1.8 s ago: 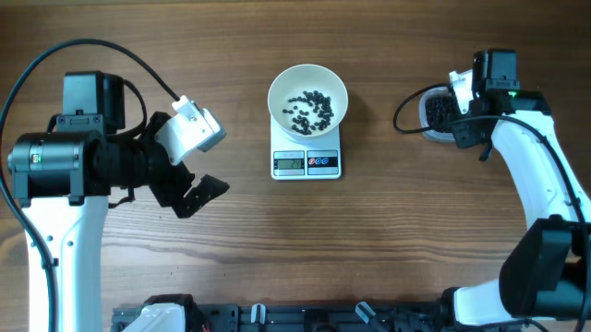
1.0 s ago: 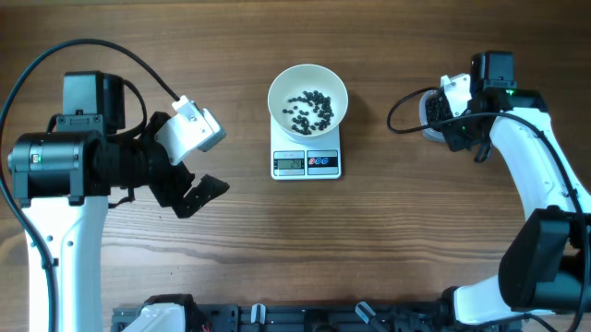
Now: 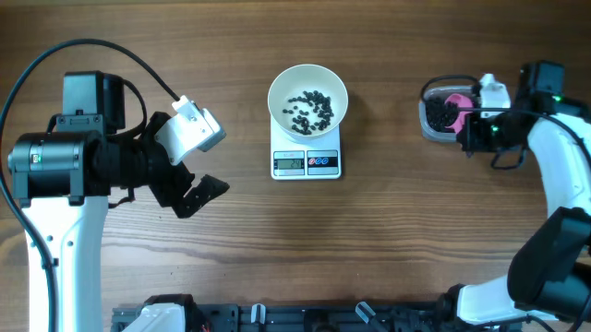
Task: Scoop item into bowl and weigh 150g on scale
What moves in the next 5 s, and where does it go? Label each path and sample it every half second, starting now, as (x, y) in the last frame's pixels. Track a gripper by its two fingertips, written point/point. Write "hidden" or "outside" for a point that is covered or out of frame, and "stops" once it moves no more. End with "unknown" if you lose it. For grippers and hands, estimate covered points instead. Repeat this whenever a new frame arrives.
pink measuring scoop: (460, 116) (467, 111) (455, 99) (398, 84) (343, 91) (330, 99) (326, 102) (322, 99) (325, 93) (358, 81) (439, 113)
robot's right gripper: (460, 138)/(460, 138) (477, 133)/(478, 133) (461, 117)/(461, 117) (408, 102)/(408, 102) (351, 115)/(351, 115) (345, 119)/(346, 119) (342, 120)/(343, 120) (343, 115)/(344, 114) (345, 107)/(345, 106) (377, 102)/(377, 102) (483, 123)/(484, 122)

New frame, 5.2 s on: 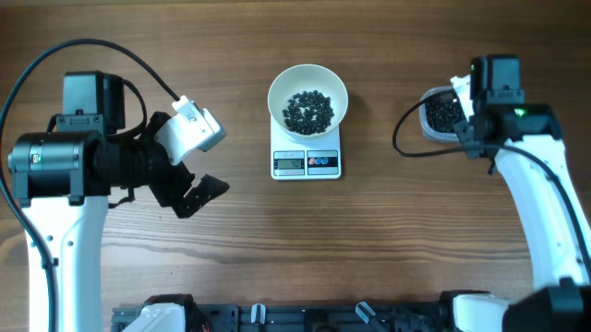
pink measuring scoop: (478, 129) (470, 129) (458, 127) (448, 127) (447, 127) (443, 123) (443, 120) (453, 121) (457, 122) stops
robot's right gripper: (492, 130)/(493, 130) (493, 133)/(494, 133) (484, 133)/(485, 133) (484, 134)/(485, 133) (461, 140)/(462, 139) (442, 137)/(443, 136) (439, 139)/(440, 139) (448, 140)/(448, 140) (450, 141)/(451, 142) (444, 138)/(445, 138) (450, 137)/(451, 138)

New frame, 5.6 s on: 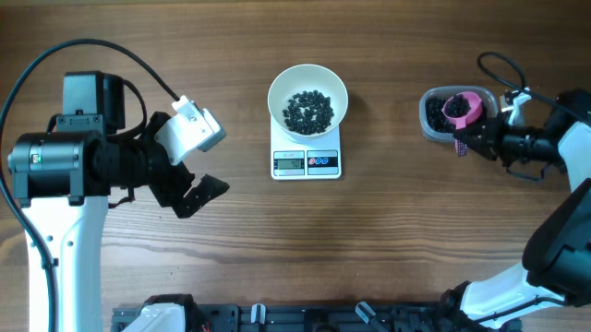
pink measuring scoop: (462, 117) (453, 108) (419, 100) (365, 90) (339, 73) (340, 86) (333, 92) (331, 98) (333, 102) (330, 105) (332, 100)
robot's right gripper: (456, 134)/(456, 134) (451, 124)/(452, 124) (416, 120)/(416, 120) (363, 118)/(364, 118) (345, 98)/(345, 98) (349, 111)/(349, 111) (343, 115)/(344, 115) (336, 127)/(336, 127) (341, 123)/(342, 123) (337, 131)/(338, 131) (348, 124)/(348, 123)

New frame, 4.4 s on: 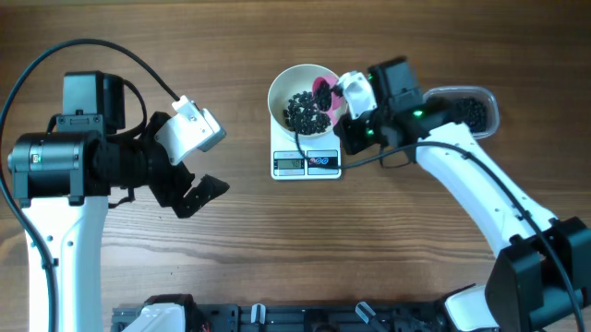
pink measuring scoop: (331, 104) (331, 102) (331, 97) (329, 93) (331, 83) (373, 85) (450, 102) (461, 113) (467, 124) (465, 126) (459, 125)
robot's right gripper: (337, 130)/(338, 129) (345, 126)/(345, 125) (349, 120)/(350, 119) (347, 116)/(348, 115) (334, 104)/(335, 103) (372, 90)/(373, 90) (450, 130)/(451, 130) (478, 141)/(479, 140) (492, 138)/(493, 138) (492, 133)/(493, 133) (493, 132)/(494, 131)

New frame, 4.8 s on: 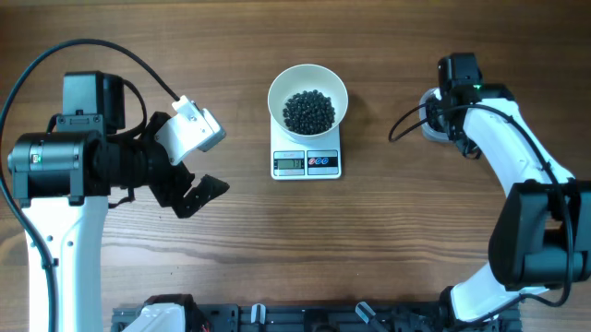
pink measuring scoop: (460, 125) (458, 126) (453, 129) (447, 134) (422, 152) (445, 154) (439, 186) (413, 188) (397, 184) (391, 185) (390, 186)
robot's right gripper: (493, 132)/(494, 132) (490, 140)/(490, 139) (464, 152)/(465, 152) (452, 152)/(453, 152) (420, 177)/(421, 177) (420, 174)/(421, 174) (427, 218)/(427, 218) (385, 218)/(386, 219) (380, 201)/(381, 201) (379, 204)/(390, 209) (377, 194)/(396, 207)

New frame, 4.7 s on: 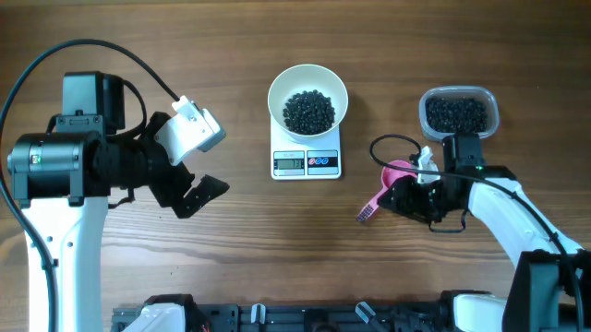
robot's right gripper: (379, 202)/(394, 209) (378, 196)/(399, 213) (389, 173)/(412, 192) (386, 151)/(412, 163) (408, 170)/(443, 189) (406, 213)/(433, 240) (406, 214)/(425, 246) (408, 204)/(428, 231) (408, 195)/(427, 219) (395, 181)/(412, 201) (391, 186)/(405, 200)

